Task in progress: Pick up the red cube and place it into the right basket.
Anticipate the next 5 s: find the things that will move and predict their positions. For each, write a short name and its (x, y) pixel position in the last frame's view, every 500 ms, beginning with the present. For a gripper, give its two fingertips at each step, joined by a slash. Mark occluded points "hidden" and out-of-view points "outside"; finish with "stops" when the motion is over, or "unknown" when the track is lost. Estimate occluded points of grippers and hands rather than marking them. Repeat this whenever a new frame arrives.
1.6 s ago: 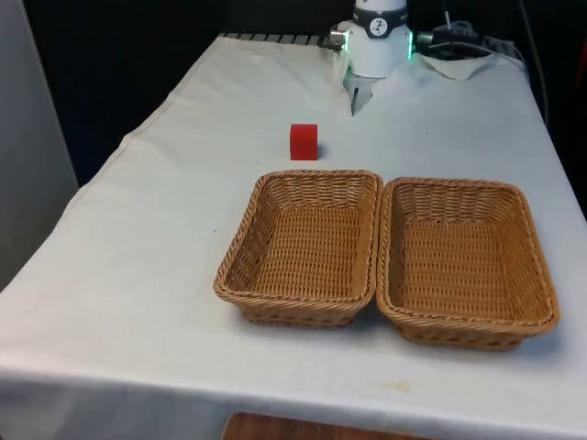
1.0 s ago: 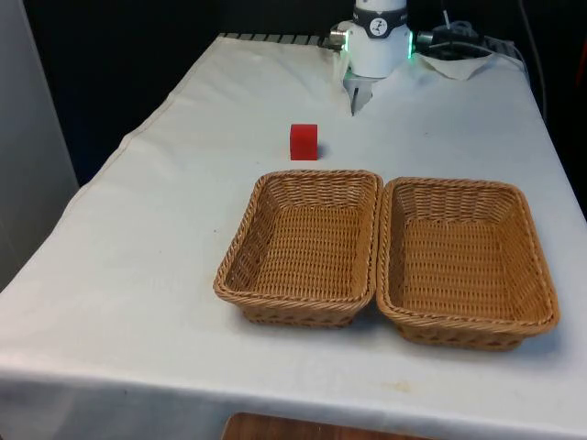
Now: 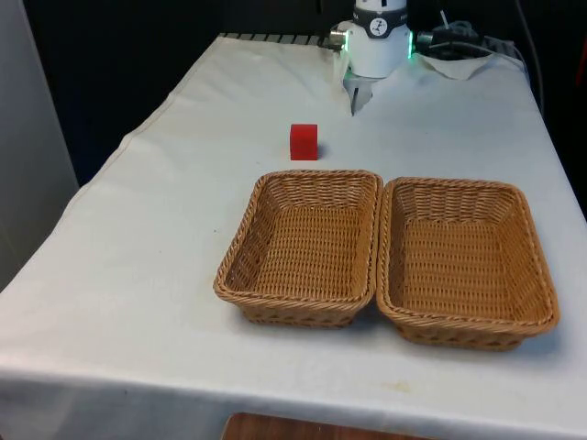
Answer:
black two-finger gripper: (319, 13)/(382, 14) (314, 23)/(377, 24) (309, 34)/(371, 35) (304, 48)/(363, 50) (298, 64)/(355, 67) (293, 80)/(348, 84) (291, 92)/(346, 95) (289, 105)/(344, 108) (287, 115)/(341, 117) (282, 121)/(334, 123) (277, 131)/(329, 135)

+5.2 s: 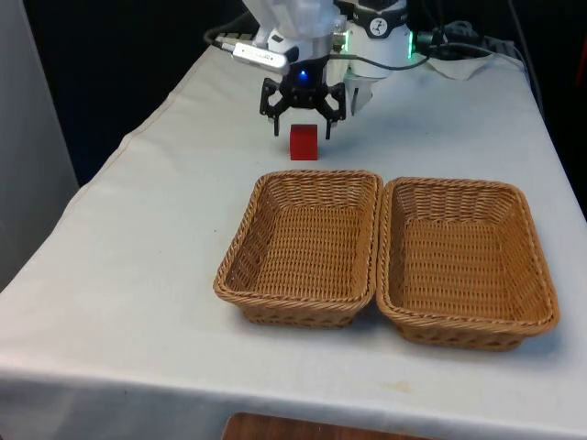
red cube: (304, 142) (302, 140) (301, 138) (301, 129) (302, 114) (302, 99) (298, 102) (292, 120) (291, 148) (293, 178) (296, 206)
black two-finger gripper: (276, 136)/(327, 139) (280, 137)/(323, 140) (284, 139)/(319, 142) (285, 131)/(318, 133) (285, 116)/(319, 119) (284, 102)/(321, 104) (279, 106)/(317, 109) (273, 123)/(312, 127) (271, 151)/(312, 155) (273, 180)/(314, 186) (276, 207)/(317, 213)

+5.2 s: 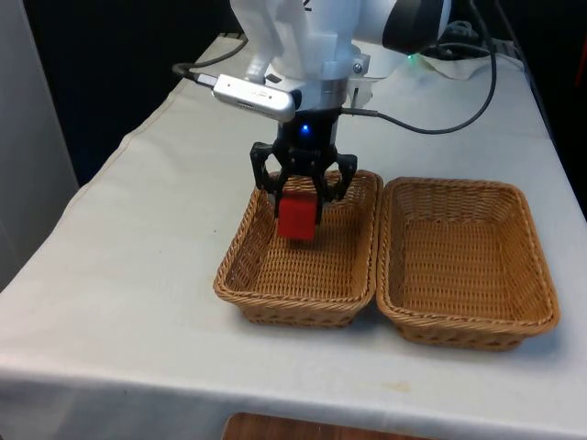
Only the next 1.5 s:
red cube: (297, 216) (300, 234) stops
black two-finger gripper: (277, 217)/(318, 224) (266, 210)/(333, 220) (285, 181)/(355, 191) (319, 147)/(390, 155)

